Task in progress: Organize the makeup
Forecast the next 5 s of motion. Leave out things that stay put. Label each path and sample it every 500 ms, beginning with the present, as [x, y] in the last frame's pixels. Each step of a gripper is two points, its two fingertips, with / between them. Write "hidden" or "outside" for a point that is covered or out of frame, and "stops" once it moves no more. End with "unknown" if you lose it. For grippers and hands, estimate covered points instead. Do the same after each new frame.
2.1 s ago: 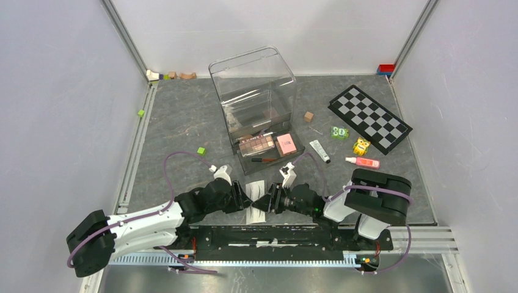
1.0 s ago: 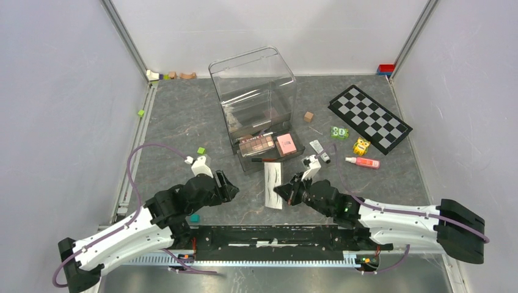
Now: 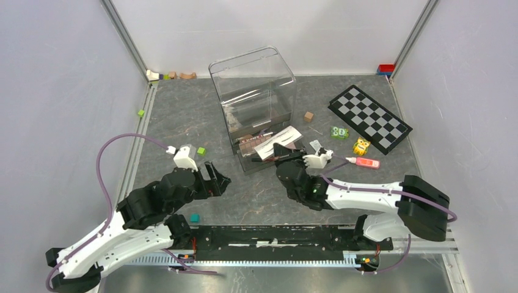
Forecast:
white eyebrow stencil card: [278, 142] [271, 141] [267, 144] [264, 146] [264, 145] [263, 145] [263, 145] [261, 143] [261, 144] stops
robot's right gripper: [277, 143]/[277, 143] [269, 140]/[269, 140] [259, 140]/[261, 144] [260, 137]/[265, 147] [262, 141]/[267, 151] [266, 148]/[266, 148] [267, 145]/[267, 145] [264, 142]/[264, 142] [260, 135]/[264, 147] [257, 133]/[265, 150] [259, 136]/[271, 154]

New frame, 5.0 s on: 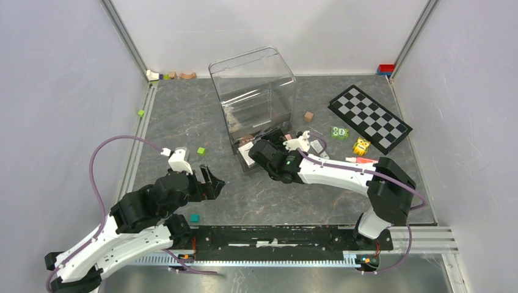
white eyebrow stencil card: [260, 148] [261, 148] [261, 148] [261, 148] [261, 148] [261, 148] [260, 147] [255, 141] [252, 132] [249, 122] [249, 121]
pink square compact: [286, 142] [286, 144] [286, 144] [286, 144] [286, 144] [286, 144] [285, 143] [280, 136] hidden hidden [274, 116]
robot's left gripper: [202, 182]/[223, 182] [201, 174]/[224, 173] [216, 122]/[244, 125] [203, 80]/[230, 76] [208, 82]/[231, 77] [213, 81]/[235, 77] stops
robot's right gripper: [259, 137]/[271, 154] [281, 143]/[298, 153] [297, 159]/[319, 159] [294, 171]/[315, 167] [290, 175]/[311, 170] [289, 178]/[310, 174] [275, 163]/[296, 159] [264, 155]/[285, 150] [259, 142]/[279, 137] [253, 135]/[273, 129] [255, 134]/[274, 128]

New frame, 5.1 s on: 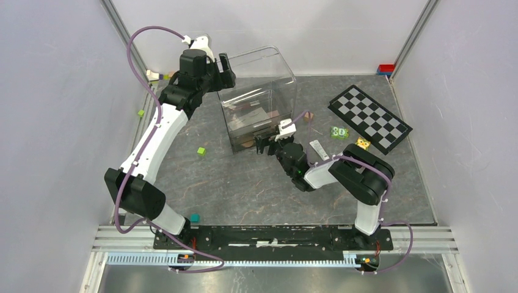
white eyebrow stencil card: [248, 121] [248, 121] [248, 119] [250, 118] [253, 119] [255, 119] [256, 120] [256, 130] [265, 142] stops
clear makeup organizer with lid and drawer: [255, 98] [255, 98] [255, 97] [256, 97] [259, 97] [260, 97] [262, 98] [261, 107] [270, 119] stops
pink square compact: [274, 116] [274, 116] [274, 114] [275, 113] [277, 113] [277, 112] [279, 112] [281, 126] [289, 135] stops
robot's left gripper: [215, 80]/[236, 77] [215, 80]/[236, 77] [215, 78]/[236, 75] [216, 79]/[237, 77] [220, 82]/[241, 80] [221, 82]/[242, 81] [223, 82]/[243, 83] [224, 91]/[243, 92] [232, 118]/[253, 122] [209, 121]/[234, 123] [205, 101]/[229, 100]
robot's right gripper: [256, 135]/[275, 129] [255, 136]/[274, 131] [251, 131]/[270, 127] [266, 138]/[286, 133] [290, 98]/[313, 96] [287, 64]/[307, 61] [282, 69]/[293, 67] [286, 87]/[297, 85] [292, 94]/[308, 91] [331, 101]/[357, 102] [309, 160]/[326, 163]

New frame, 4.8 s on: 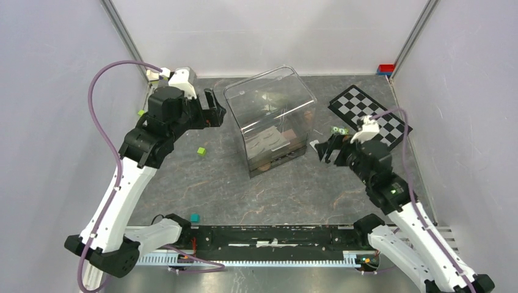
clear makeup organizer with lid and drawer: [270, 119] [270, 119] [270, 119] [270, 119] [270, 119] [270, 119] [270, 119] [270, 117] [267, 114] [266, 110] [266, 108]
pink square compact: [289, 135] [289, 135] [289, 135] [289, 135] [289, 135] [289, 135] [289, 135] [287, 132] [281, 126] stops
robot's left gripper: [199, 111]/[224, 110] [213, 91]/[237, 90] [228, 92]/[248, 94] [229, 92]/[249, 95] [229, 92]/[249, 95] [229, 92]/[249, 96] [229, 92]/[249, 96] [227, 92]/[247, 95] [219, 85]/[241, 88] [193, 65]/[219, 71] [188, 102]/[213, 108]
robot's right gripper: [316, 144]/[337, 145] [303, 157]/[317, 161] [292, 153]/[303, 157] [284, 148]/[293, 152] [278, 145]/[287, 147] [276, 144]/[285, 145] [277, 144]/[286, 145] [280, 142]/[290, 142] [283, 129]/[293, 128] [285, 117]/[294, 115] [283, 101]/[292, 98]

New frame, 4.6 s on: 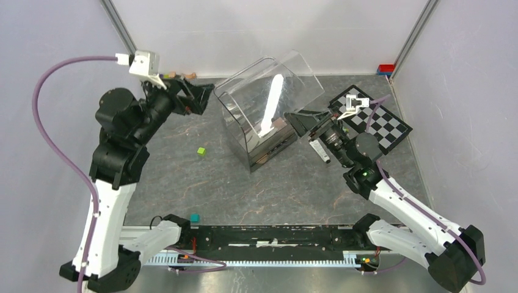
clear makeup organizer with lid and drawer: [266, 109] [266, 108] [265, 107] [265, 105] [265, 105] [264, 102] [262, 101] [260, 99] [257, 96] stops
robot's left gripper: [186, 79]/[213, 84] [191, 100]/[216, 106] [206, 92]/[230, 98] [212, 81]/[233, 87] [211, 78]/[229, 81] [210, 75]/[225, 76] [206, 74]/[219, 74] [204, 75]/[217, 75] [204, 79]/[218, 79] [204, 80]/[218, 79] [203, 83]/[221, 82]
robot's right gripper: [285, 113]/[294, 110] [281, 98]/[291, 95] [274, 91]/[284, 88] [270, 90]/[280, 87] [270, 90]/[280, 86] [282, 85]/[293, 79] [286, 87]/[298, 80] [292, 91]/[305, 84] [297, 97]/[312, 90] [300, 104]/[316, 98] [306, 126]/[328, 124]

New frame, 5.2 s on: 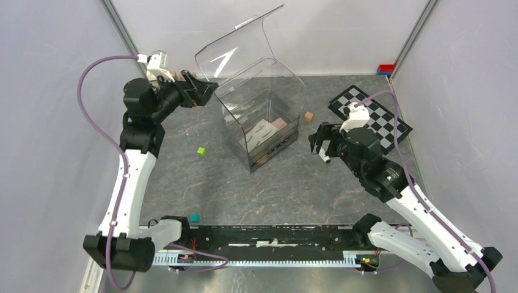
pink bottle with white cap: hidden hidden [363, 162] [363, 162] [363, 162] [357, 163] [342, 166] [326, 169] [321, 170] stops
robot's left gripper: [198, 83]/[216, 84] [190, 125]/[209, 121] [192, 158]/[211, 153] [195, 158]/[213, 153] [196, 158]/[215, 154] [198, 159]/[216, 155] [195, 159]/[214, 154] [181, 160]/[201, 152] stops
robot's right gripper: [310, 136]/[334, 135] [317, 156]/[339, 156] [328, 156]/[351, 158] [347, 137]/[370, 142] [370, 149]/[391, 159] [365, 155]/[383, 167] [357, 157]/[372, 168] [326, 163]/[342, 170] [317, 176]/[333, 181] [317, 165]/[335, 164] [307, 165]/[322, 156]

